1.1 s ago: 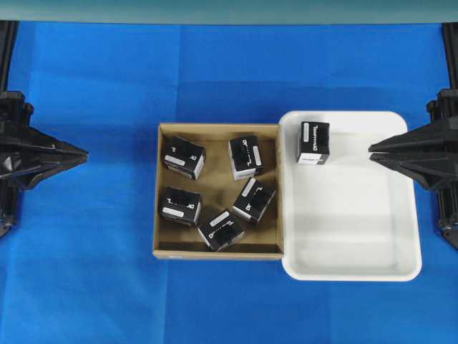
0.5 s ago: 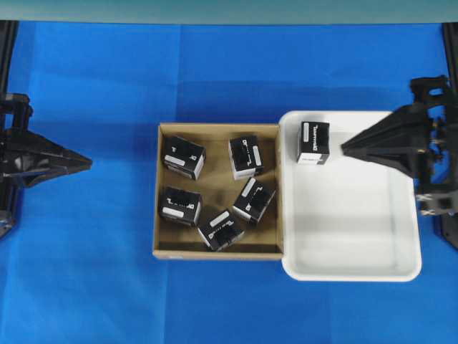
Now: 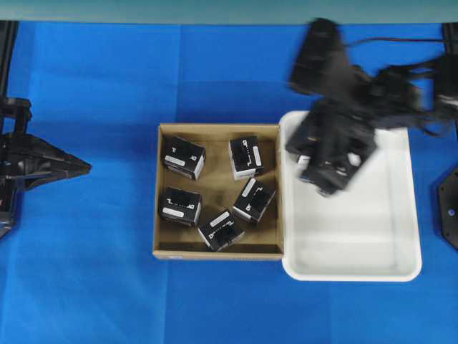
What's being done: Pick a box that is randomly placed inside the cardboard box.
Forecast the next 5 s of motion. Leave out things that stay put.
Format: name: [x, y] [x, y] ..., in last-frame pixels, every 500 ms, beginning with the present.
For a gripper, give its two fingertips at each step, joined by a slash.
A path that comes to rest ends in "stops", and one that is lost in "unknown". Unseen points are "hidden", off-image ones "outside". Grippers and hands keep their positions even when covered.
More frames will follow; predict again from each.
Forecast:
small black box with white label: [185, 157] [185, 157] [185, 157] [185, 157] [185, 157] [184, 159] [184, 163] [184, 161] [190, 151] [221, 133] [285, 125]
robot's left gripper: [79, 159]/[79, 159] [74, 158]/[74, 158] [71, 156]/[71, 157] [73, 159]/[73, 159] [76, 162]/[76, 162] [79, 163]/[79, 163] [81, 164]/[81, 164] [81, 164]/[81, 164] [80, 163]/[80, 164] [80, 168]/[80, 168] [80, 168]/[80, 168]
robot's right gripper: [291, 151]/[291, 151] [226, 128]/[227, 128] [185, 122]/[186, 121] [167, 161]/[185, 127] [172, 174]/[193, 140] [173, 176]/[193, 143] [170, 177]/[191, 144] [173, 180]/[192, 157] [172, 161]/[190, 141] [210, 138]/[226, 112] [298, 129]/[310, 100]

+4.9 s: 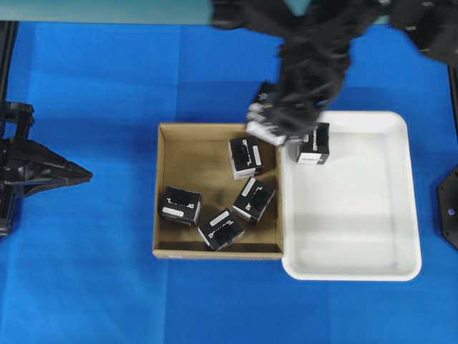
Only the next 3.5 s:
small black box with white label: [271, 123] [333, 130] [365, 132] [357, 141] [351, 148] stops
robot's right gripper: [271, 132]/[283, 103] [360, 134]/[374, 111] [351, 138]/[368, 122] [341, 142]/[361, 131] [336, 155]/[369, 136] [342, 151]/[373, 127] [338, 150]/[356, 111] [357, 151]/[363, 103]

